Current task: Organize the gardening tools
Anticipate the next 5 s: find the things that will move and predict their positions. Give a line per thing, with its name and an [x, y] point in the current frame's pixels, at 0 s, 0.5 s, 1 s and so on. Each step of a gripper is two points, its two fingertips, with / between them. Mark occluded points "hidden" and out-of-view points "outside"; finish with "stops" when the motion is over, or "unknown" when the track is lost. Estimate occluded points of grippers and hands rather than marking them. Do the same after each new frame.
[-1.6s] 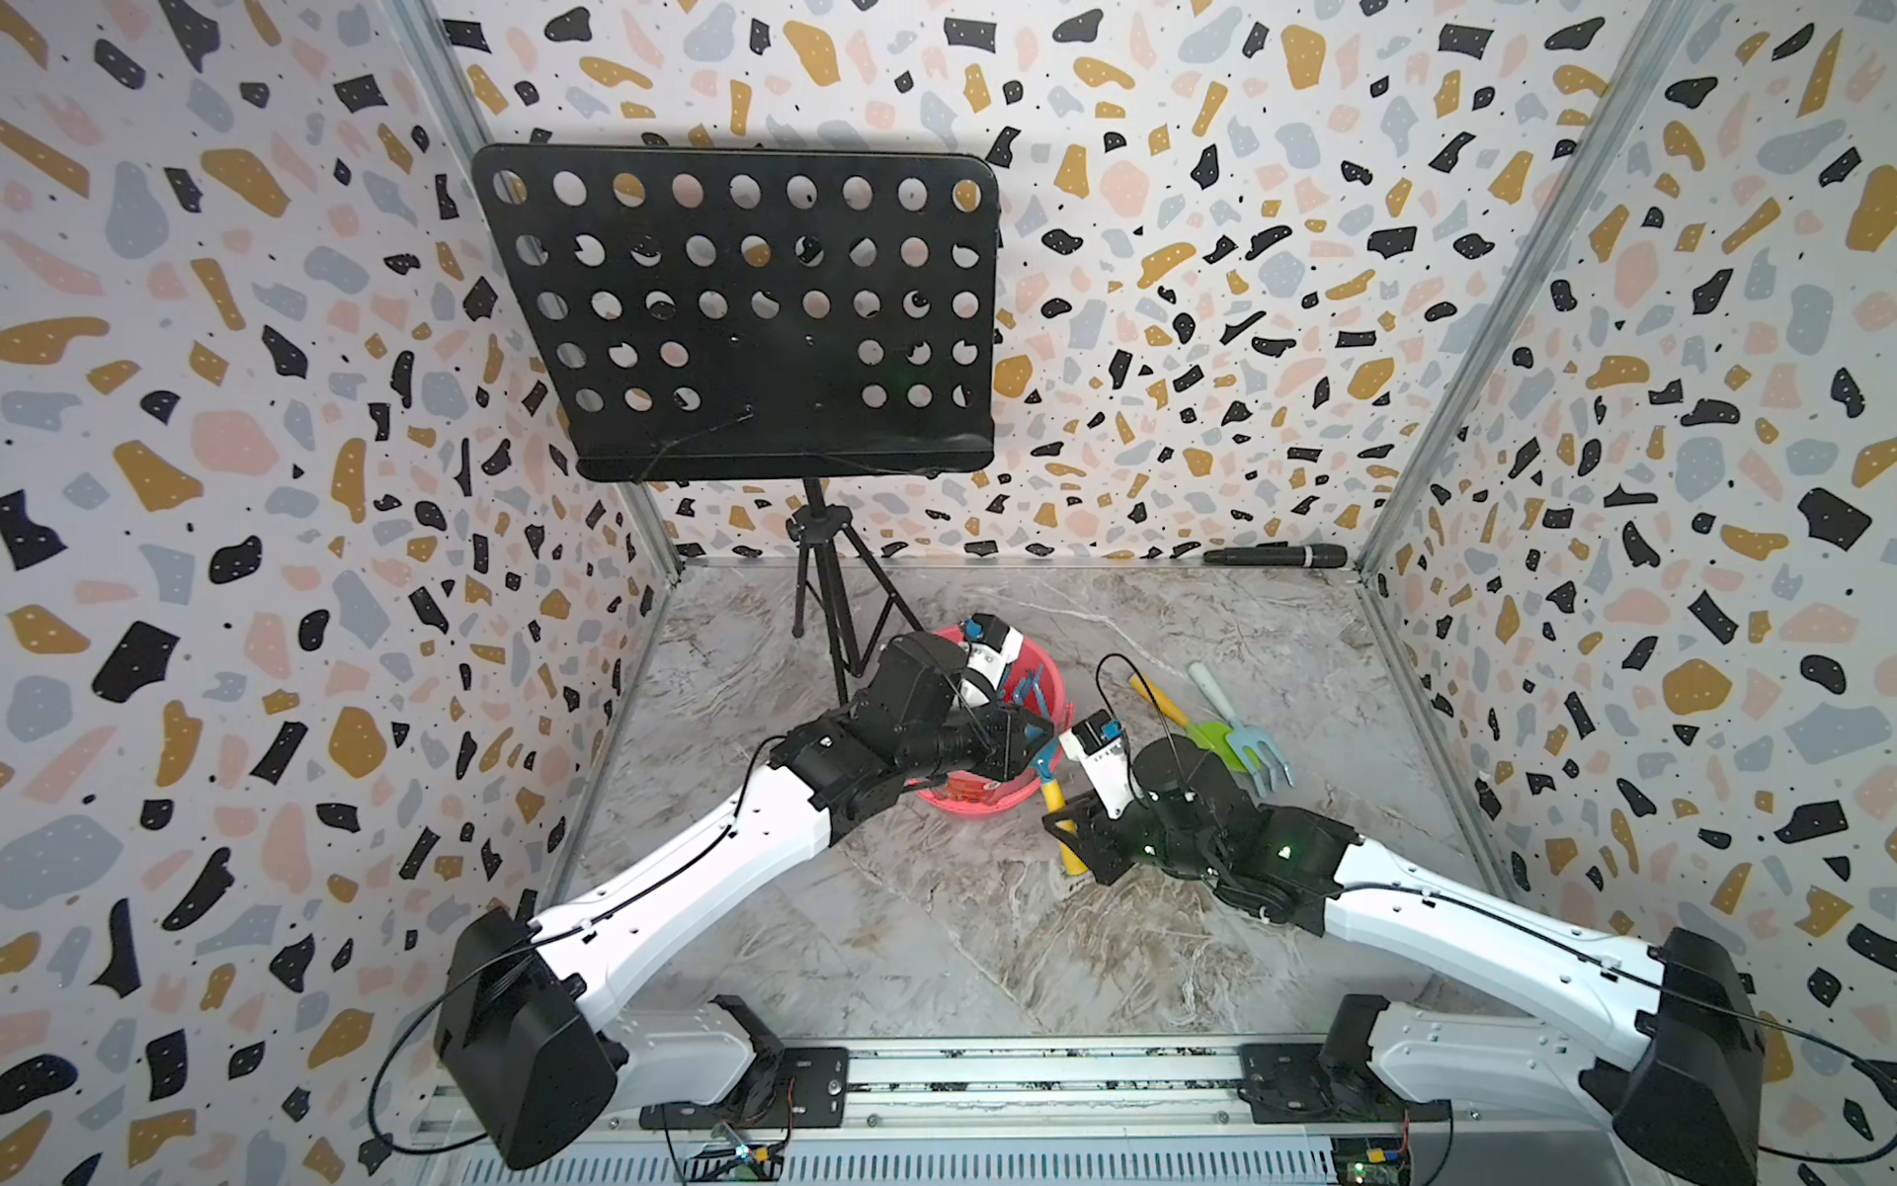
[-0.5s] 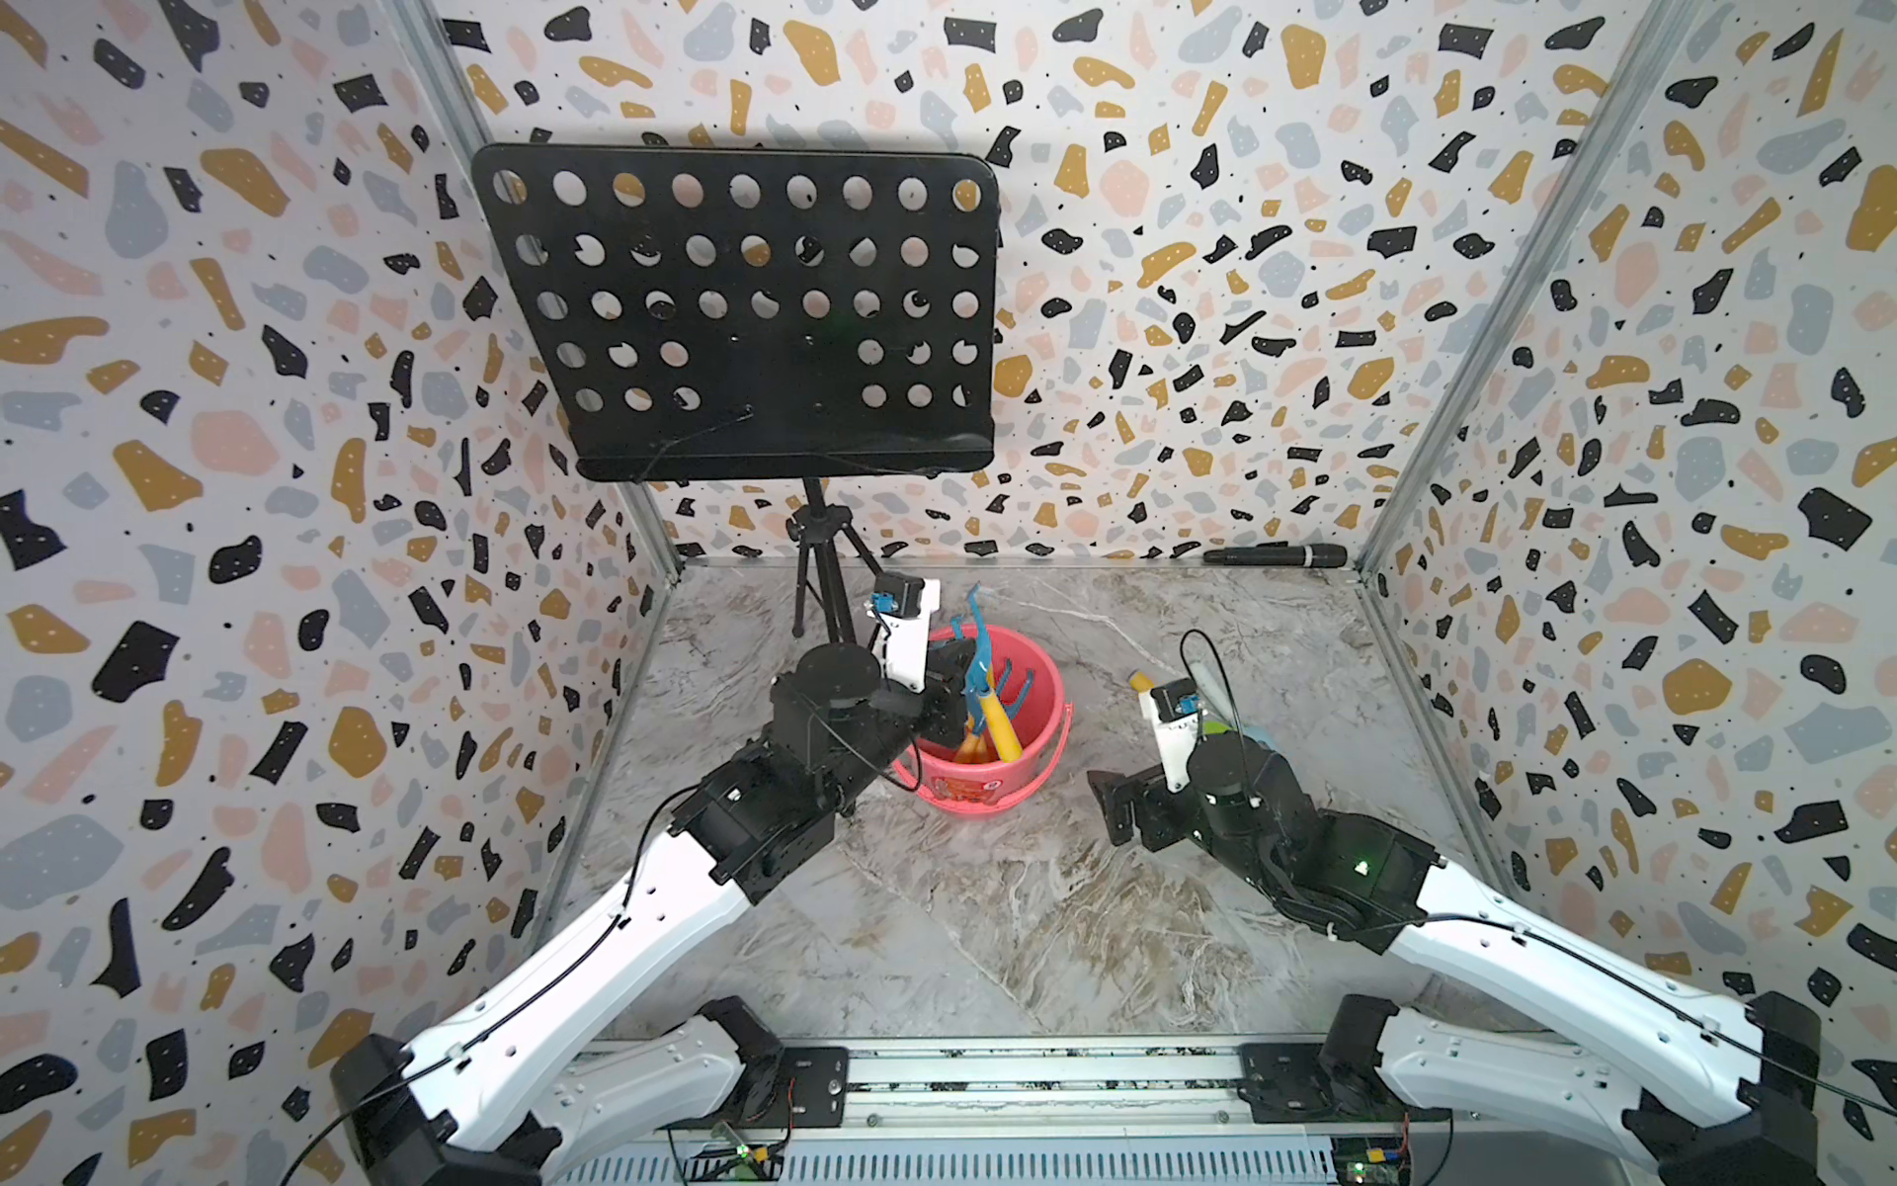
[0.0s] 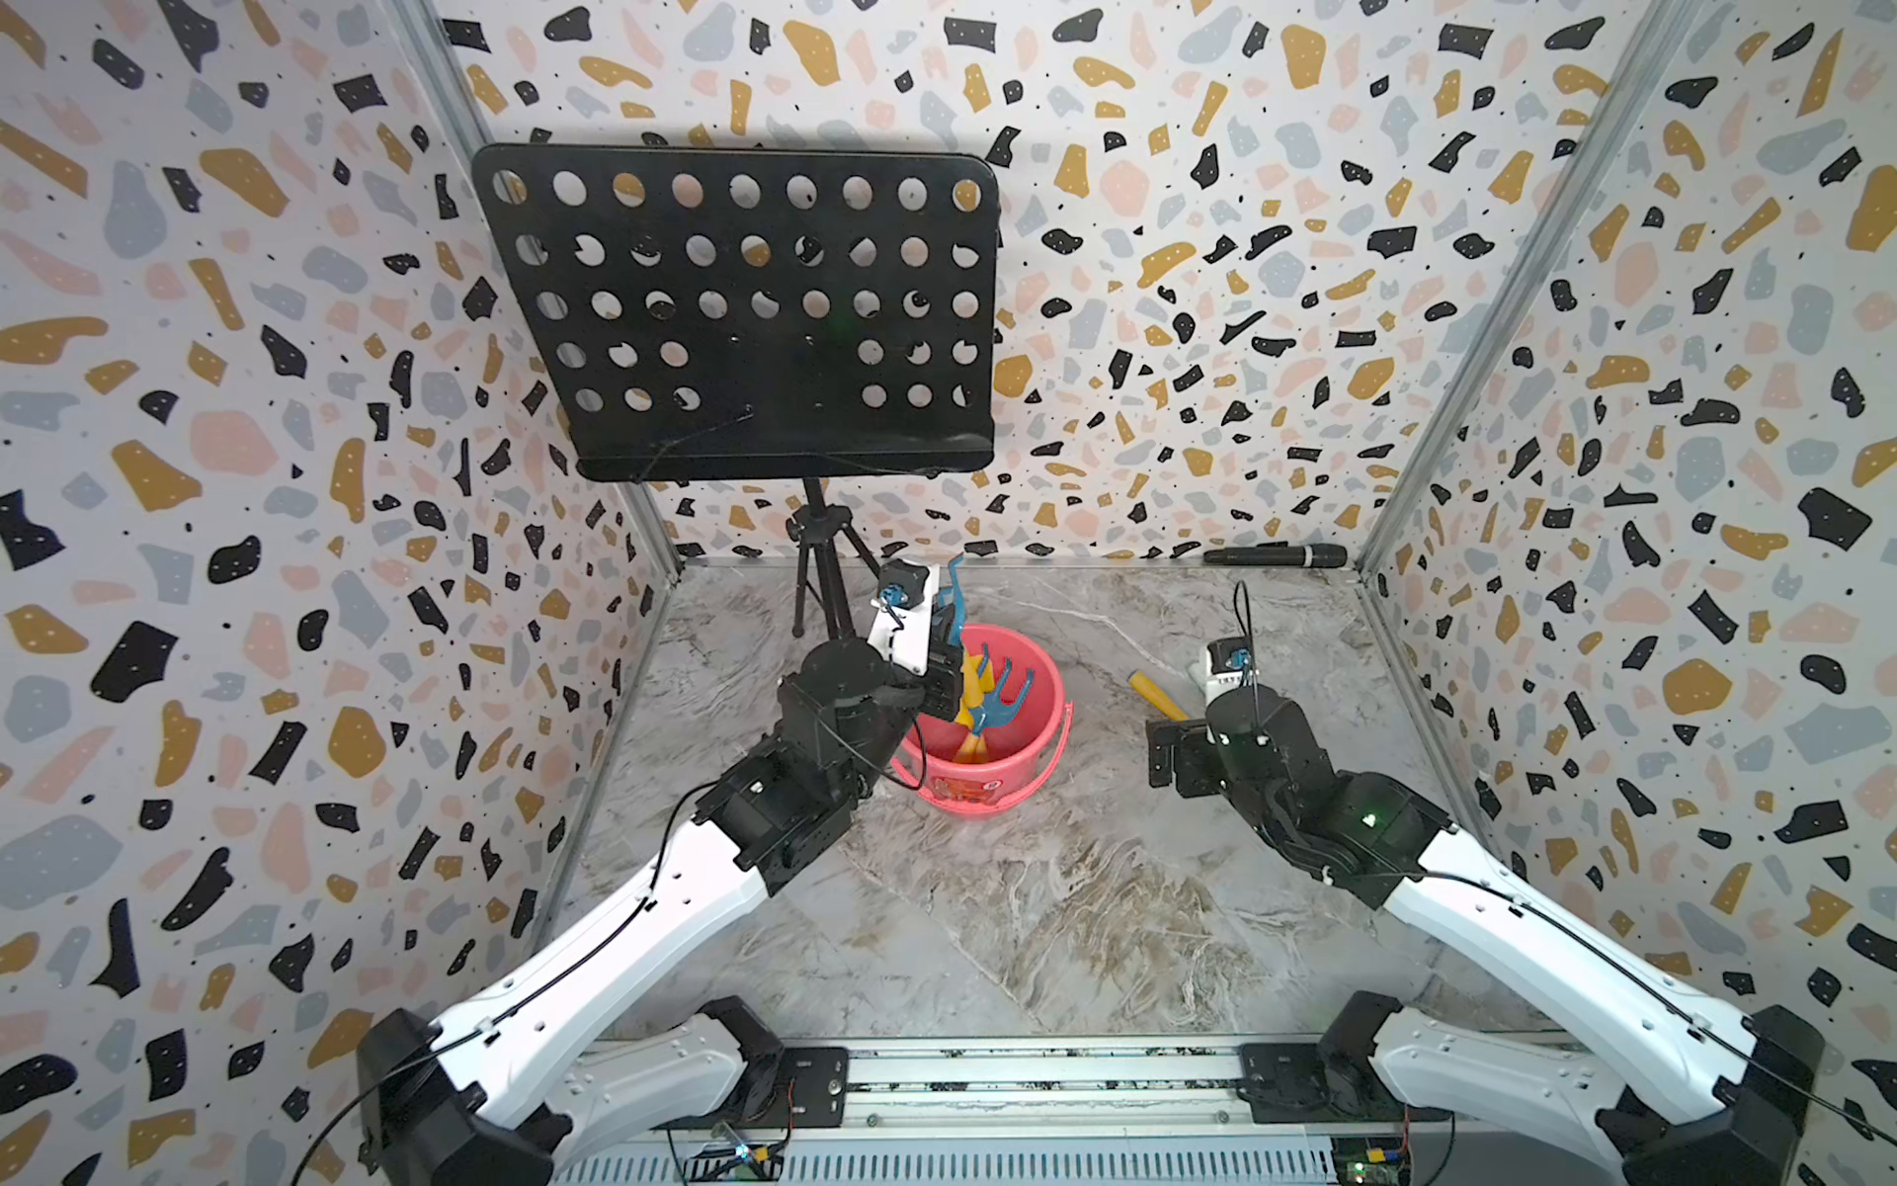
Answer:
blue hand rake with yellow handle: [963, 652] [962, 655] [960, 659] [965, 675] [969, 693] [968, 702] stops
green trowel with yellow handle: [1195, 726] [1195, 726] [1195, 726] [1195, 726] [1195, 726] [1195, 726] [1196, 729] [1202, 744] [1211, 769] stops
pale blue garden fork: [1239, 729] [1239, 729] [1239, 729] [1239, 729] [1239, 729] [1239, 729] [1239, 729] [1235, 724] [1226, 714] [1212, 688] [1212, 688]
robot's left gripper: [944, 607]/[949, 608] [944, 606]/[949, 608] [946, 623]/[950, 624] [948, 635]/[952, 636] [955, 647]/[959, 648] [957, 654]/[966, 657] [955, 654]/[968, 658] [926, 640]/[980, 653] [916, 631]/[994, 643] [918, 650]/[995, 660] [917, 652]/[993, 659]
robot's right gripper: [1150, 723]/[1234, 715] [1163, 683]/[1243, 689] [1151, 674]/[1221, 684] [1144, 683]/[1209, 691] [1145, 675]/[1200, 684] [1131, 671]/[1182, 681] [1124, 673]/[1175, 683] [1109, 685]/[1154, 698] [1105, 749]/[1146, 764] [1157, 801]/[1212, 815] [1183, 820]/[1246, 831]

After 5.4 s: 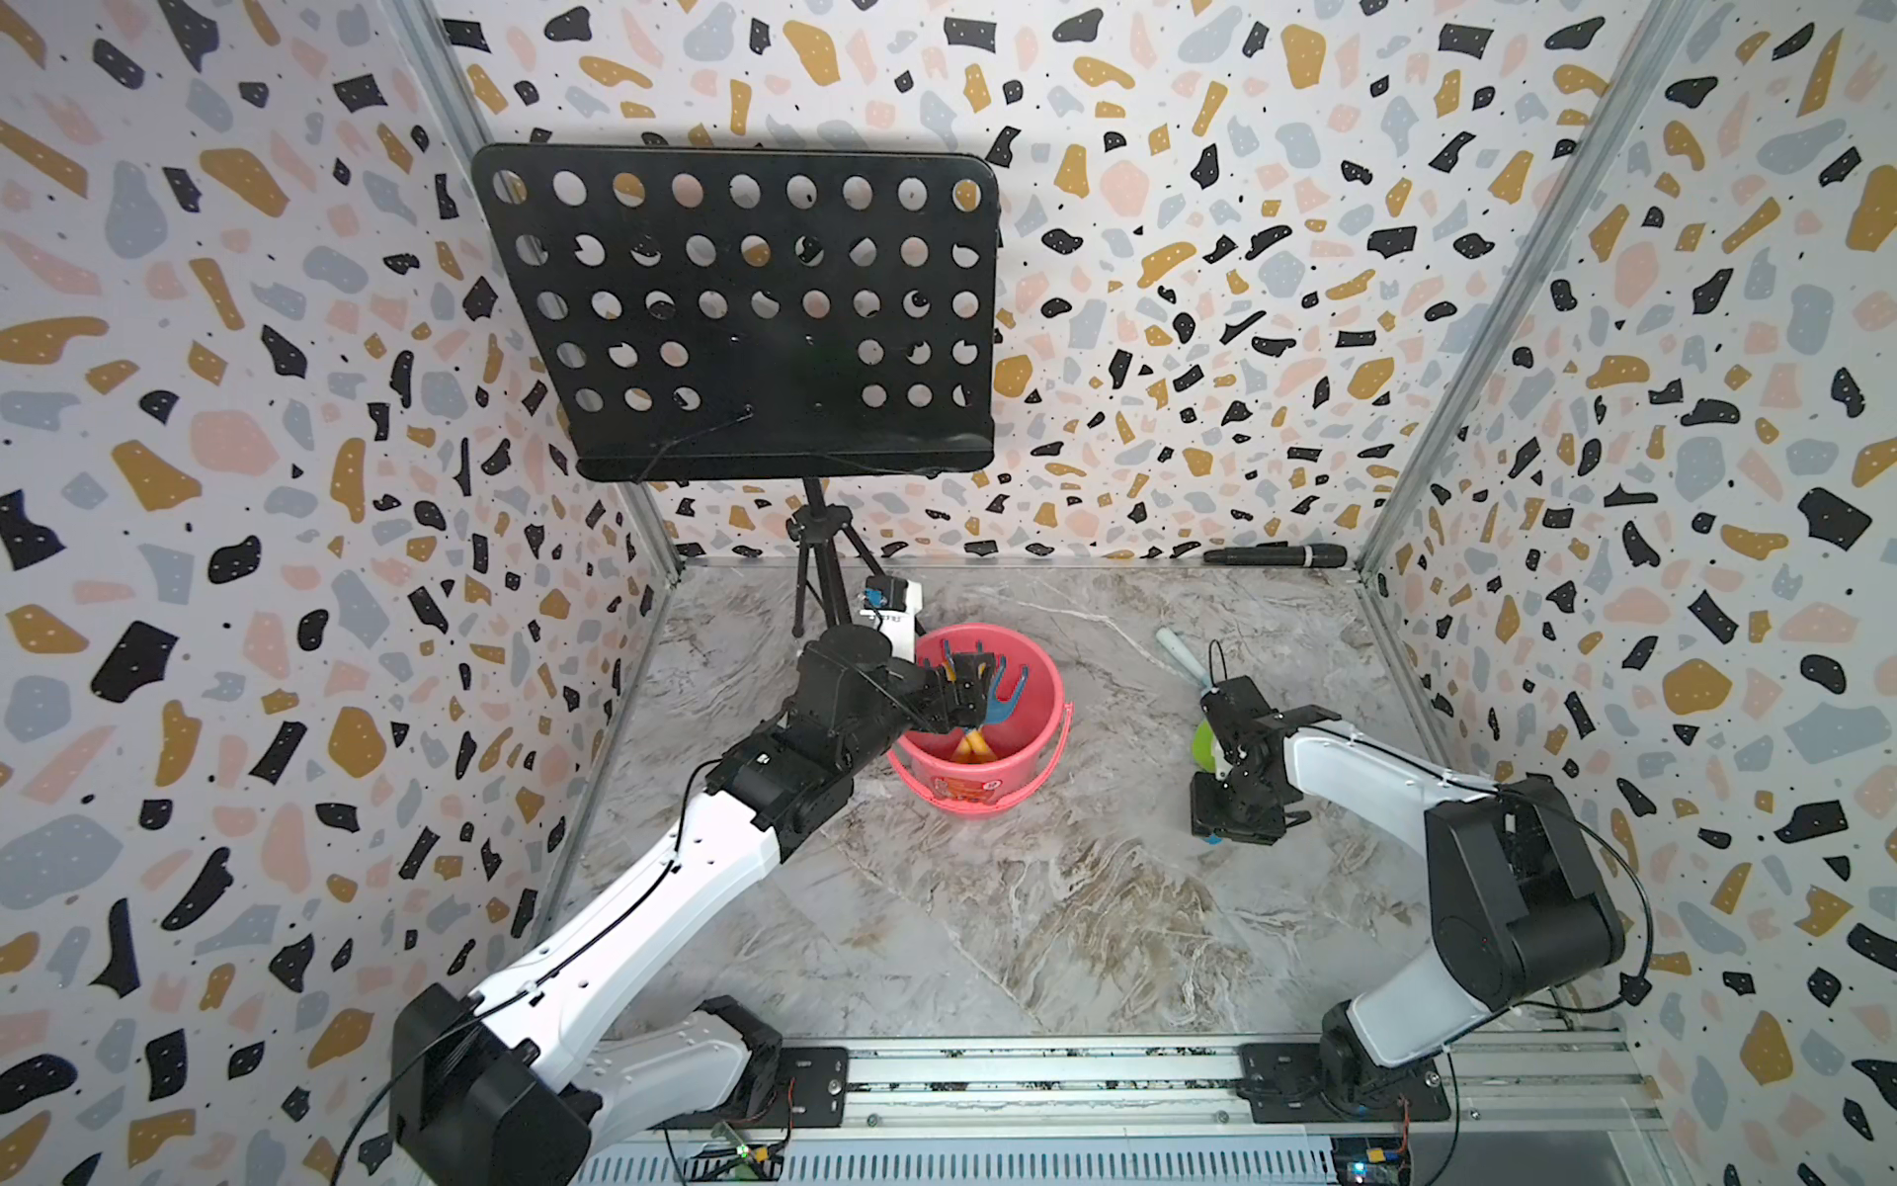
green trowel with yellow handle: [1206, 771] [1203, 765] [1183, 741] [1147, 722] [1107, 718] [1077, 718] [1066, 717] [1042, 693] [978, 636] [946, 621] [961, 642]
robot's left gripper: [915, 655]/[992, 660] [912, 653]/[989, 657] [919, 664]/[995, 666] [959, 659]/[1029, 662] [1015, 671]/[1078, 684] [1023, 690]/[1068, 701] [1038, 697]/[1056, 702] [1020, 672]/[1023, 673] [946, 607]/[949, 608] [923, 598]/[926, 599] [936, 623]/[939, 624]
robot's right gripper: [1194, 831]/[1233, 837] [1199, 845]/[1218, 848] [1183, 833]/[1201, 836] [1164, 805]/[1181, 801] [1126, 817]/[1141, 806] [1104, 815]/[1119, 801] [1098, 815]/[1112, 800] [1084, 793]/[1143, 752] [1131, 689]/[1204, 682] [1140, 643]/[1206, 648] [1142, 623]/[1199, 631]

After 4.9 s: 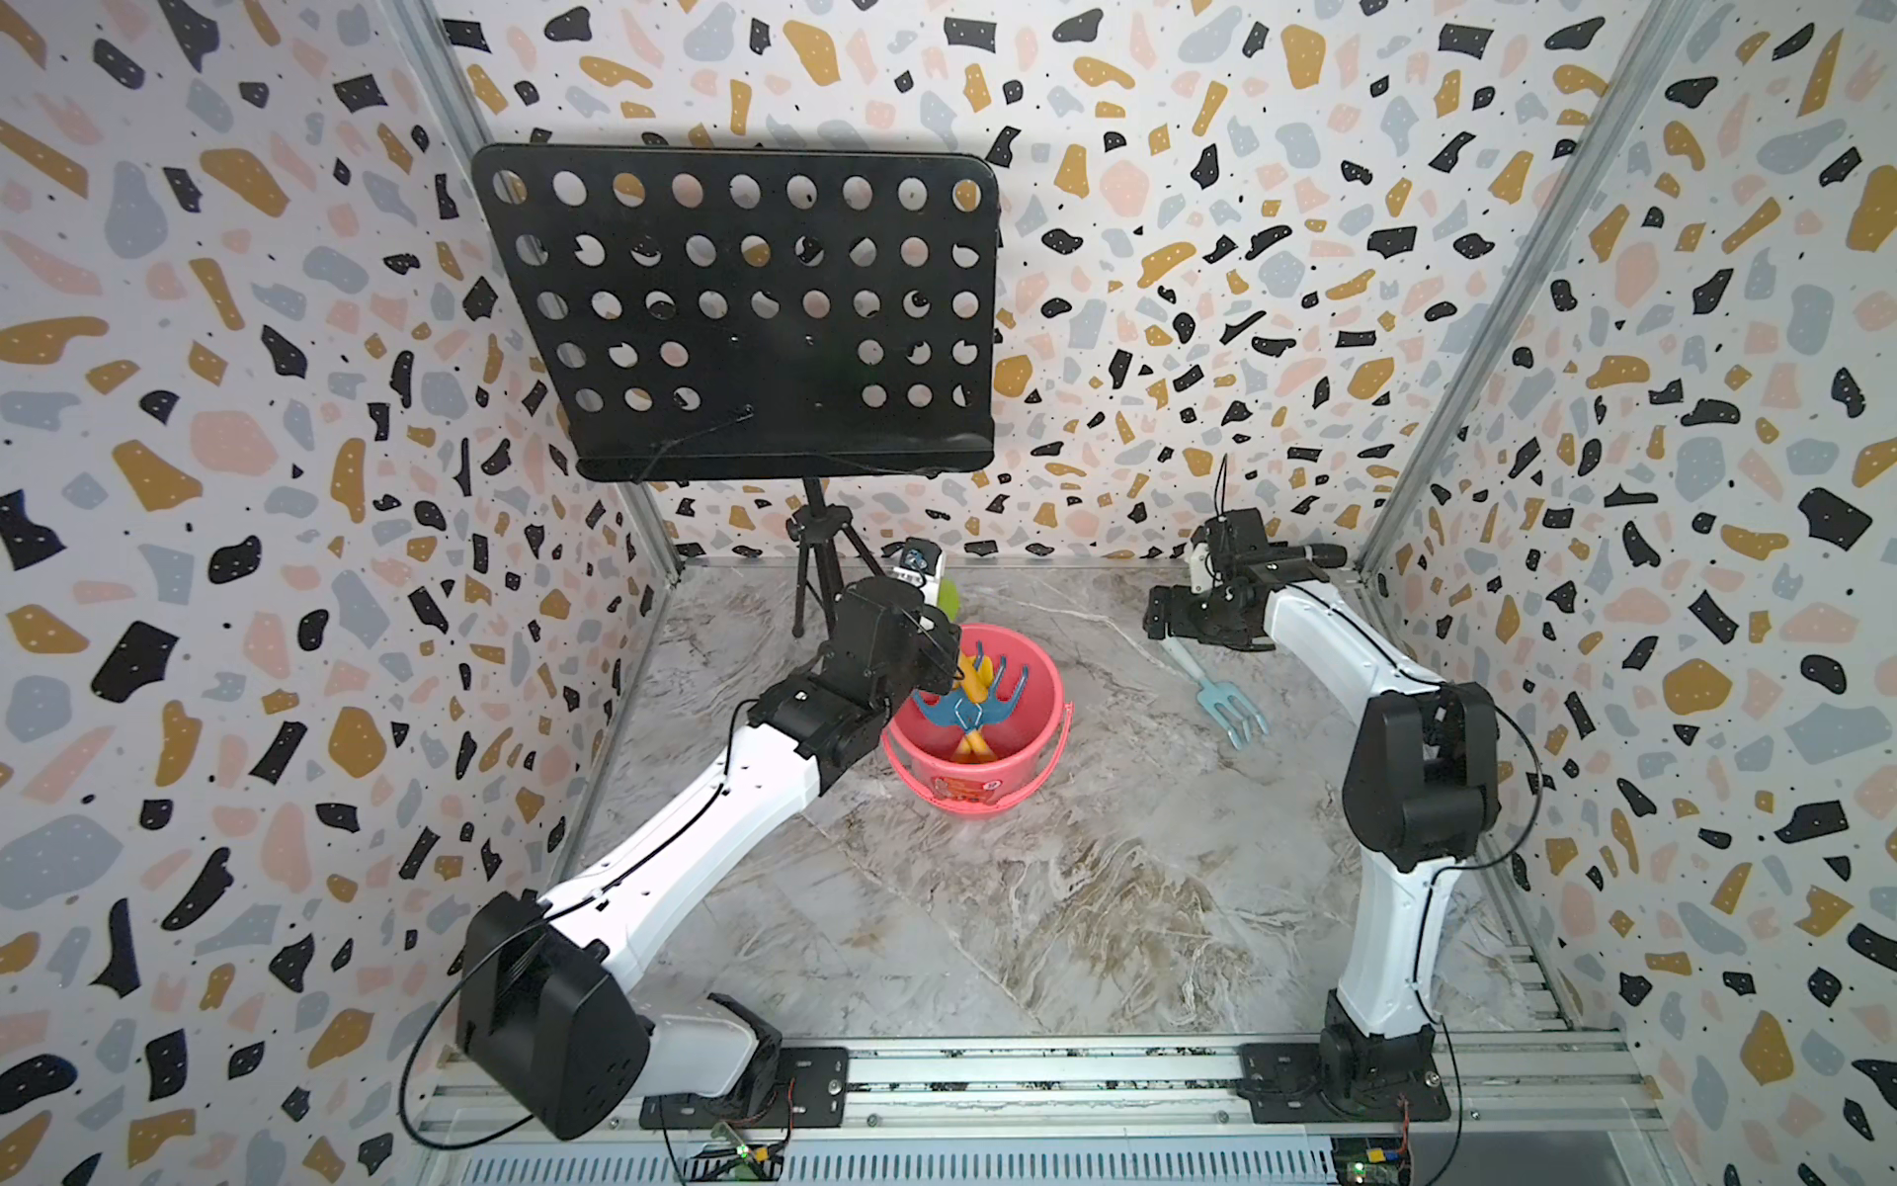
green trowel with yellow handle: [957, 637] [973, 661] [980, 713] [966, 738] stops
pale blue garden fork: [1212, 688] [1212, 688] [1212, 688] [1207, 696] [1181, 730] [1192, 783] [1215, 806] [1216, 807] [1211, 795] [1186, 740] [1131, 732]
robot's left gripper: [933, 618]/[936, 619] [951, 645]/[954, 646] [942, 654]/[981, 665] [898, 639]/[971, 654] [882, 645]/[962, 656] [877, 644]/[958, 651] [877, 654]/[959, 659] [877, 656]/[959, 661] [878, 660]/[959, 662] [931, 670]/[1005, 669] [1005, 693]/[1070, 696]
robot's right gripper: [1142, 623]/[1201, 629] [1135, 639]/[1189, 646] [1136, 646]/[1190, 650] [1129, 649]/[1172, 657] [1109, 698]/[1146, 711] [1116, 769]/[1152, 780] [1180, 811]/[1242, 821] [1183, 825]/[1244, 837] [1208, 834]/[1215, 835] [1178, 778]/[1191, 778] [1129, 779]/[1140, 773]

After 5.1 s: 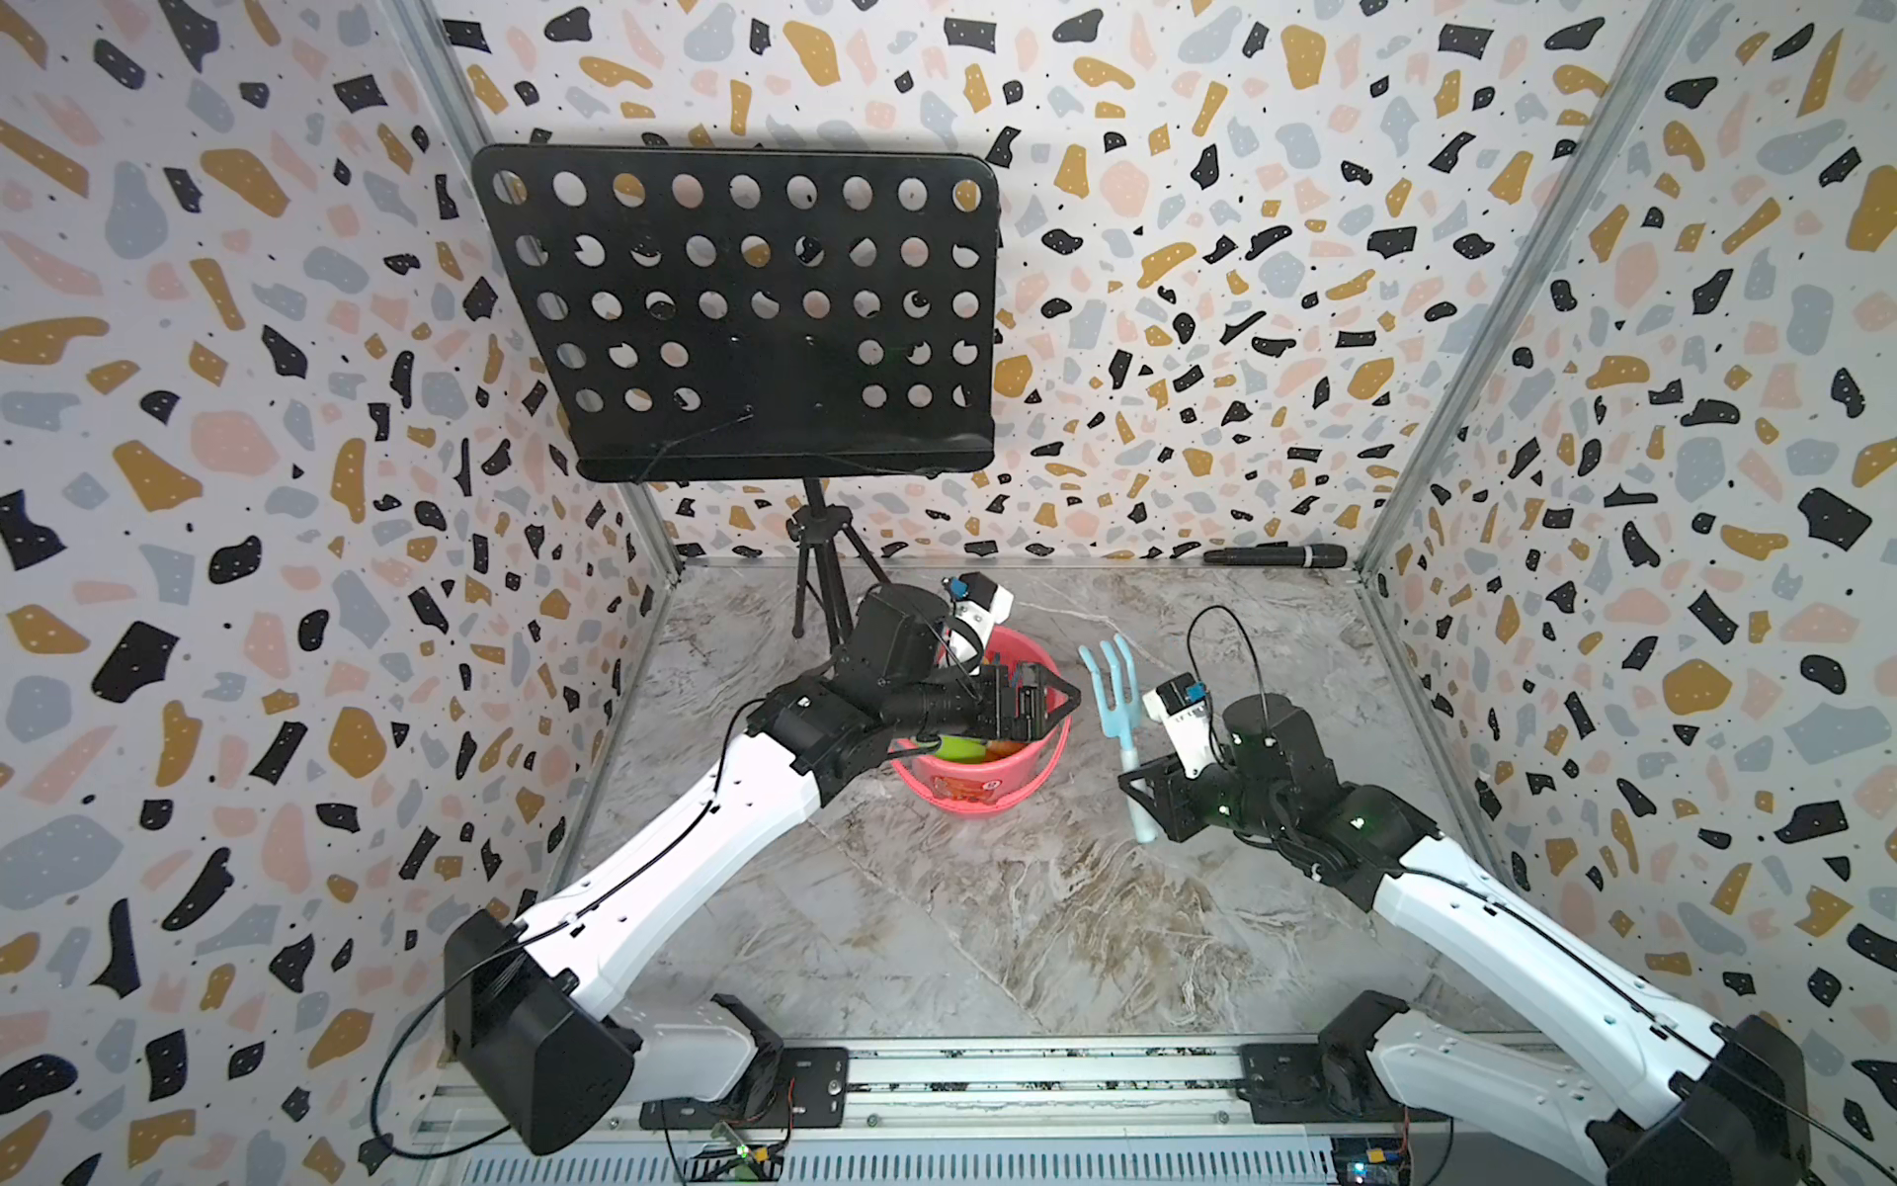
pale blue garden fork: [1123, 732] [1079, 738] [1052, 715] [990, 643] [960, 650] [951, 714] [949, 734] stops
robot's left gripper: [1014, 694]/[1077, 698] [1030, 702]/[1077, 706] [1042, 680]/[1047, 681] [985, 626]/[990, 628] [963, 632]/[969, 634] [927, 649]/[999, 673] [803, 646]/[894, 648] [713, 701]/[803, 682] [713, 743]/[794, 729] [757, 745]/[833, 745] [772, 739]/[845, 744]
robot's right gripper: [1121, 781]/[1132, 775] [1072, 783]/[1082, 775] [1052, 766]/[1072, 749] [1096, 743]/[1169, 706] [1163, 735]/[1250, 711] [1239, 730]/[1333, 725] [1275, 731]/[1369, 738] [1280, 759]/[1367, 770] [1292, 743]/[1371, 763] [1273, 742]/[1349, 753] [1266, 742]/[1340, 750]

